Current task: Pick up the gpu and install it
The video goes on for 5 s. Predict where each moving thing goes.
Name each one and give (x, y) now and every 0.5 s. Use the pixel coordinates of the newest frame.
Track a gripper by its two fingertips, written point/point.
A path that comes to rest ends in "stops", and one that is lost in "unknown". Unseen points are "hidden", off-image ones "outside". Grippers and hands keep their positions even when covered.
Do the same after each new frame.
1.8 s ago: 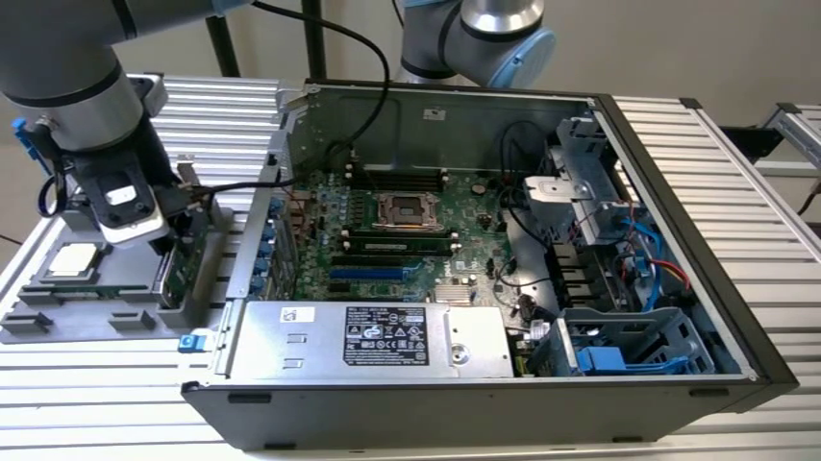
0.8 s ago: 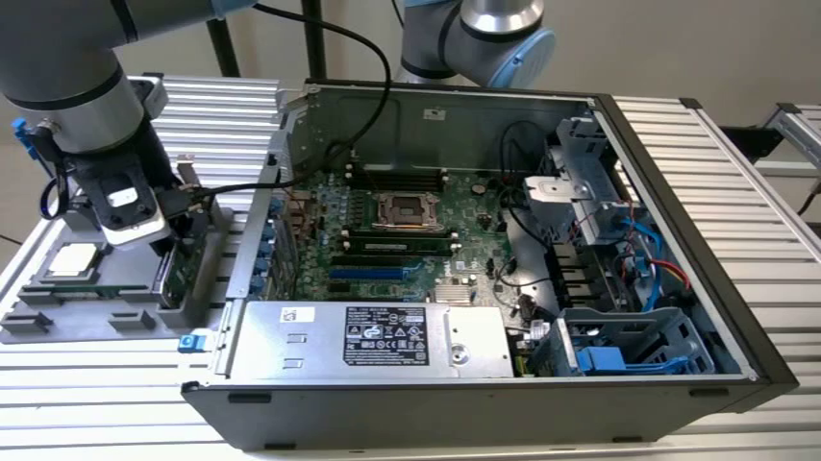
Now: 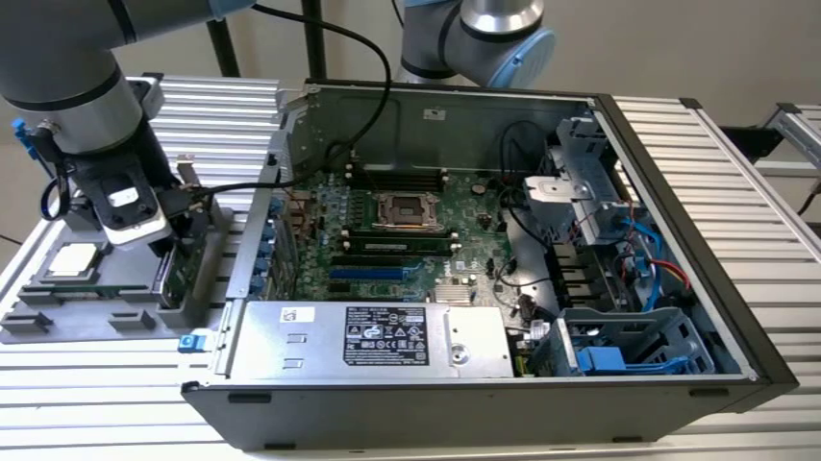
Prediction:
gripper: (216, 245)/(139, 245) (216, 245)/(139, 246) (216, 245)/(139, 246) (216, 245)/(139, 246) (182, 252)/(182, 252) stops

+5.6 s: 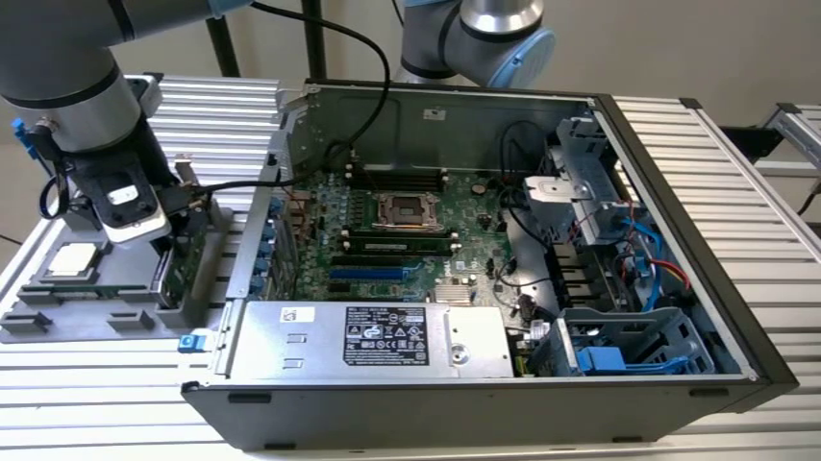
green graphics card: (183, 248) (183, 248) (183, 247) (181, 244) (180, 242) (180, 242) (180, 242) (178, 240) (177, 238) (175, 234) (173, 230)
gripper: (181, 251)/(181, 251) (181, 251)/(181, 251) (180, 249)/(180, 249) (178, 246)/(178, 246) (177, 244)/(177, 244) (177, 244)/(177, 244) (177, 244)/(177, 244) (176, 242)/(176, 242) (175, 239)/(175, 239) (173, 236)/(173, 236) (171, 232)/(171, 232)

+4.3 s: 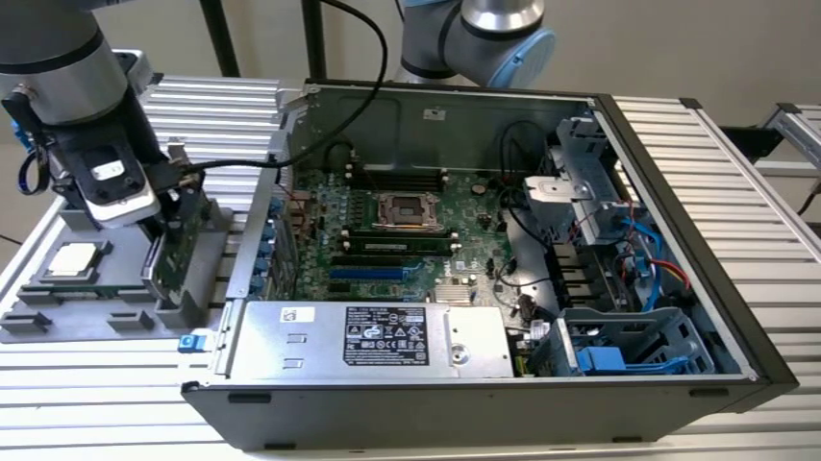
green graphics card: (176, 236) (174, 232) (171, 228) (168, 224) (166, 220) (164, 217) (162, 213) (160, 209) (158, 205) (156, 201) (154, 197)
gripper: (173, 237)/(173, 237) (171, 233)/(171, 233) (169, 229)/(169, 229) (167, 225)/(167, 225) (165, 222)/(165, 222) (163, 218)/(163, 218) (161, 214)/(161, 214) (159, 210)/(159, 210) (157, 206)/(157, 206) (155, 202)/(155, 202) (152, 199)/(152, 199)

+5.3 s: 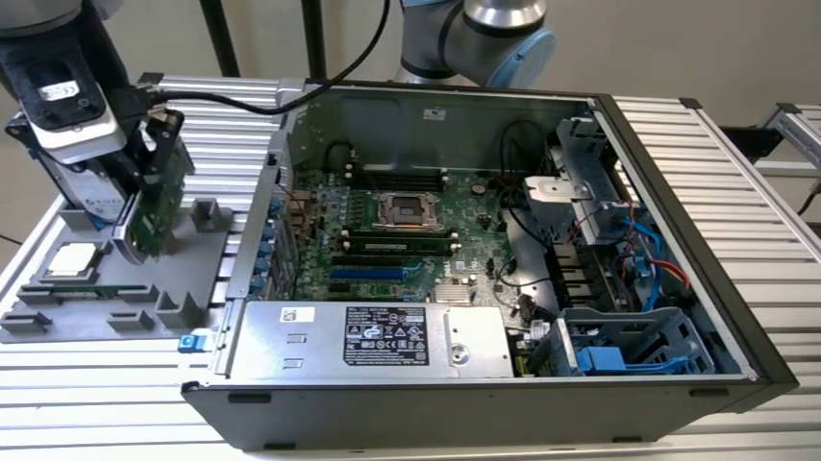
green graphics card: (153, 195) (151, 191) (150, 187) (147, 184) (145, 181) (143, 177) (141, 173) (139, 169) (137, 165) (135, 161) (133, 157)
gripper: (151, 196)/(151, 196) (149, 192)/(149, 192) (147, 188)/(147, 188) (144, 184)/(144, 184) (142, 180)/(142, 180) (140, 176)/(140, 176) (138, 172)/(138, 172) (136, 168)/(136, 168) (134, 164)/(134, 164) (131, 160)/(131, 160) (129, 156)/(129, 156)

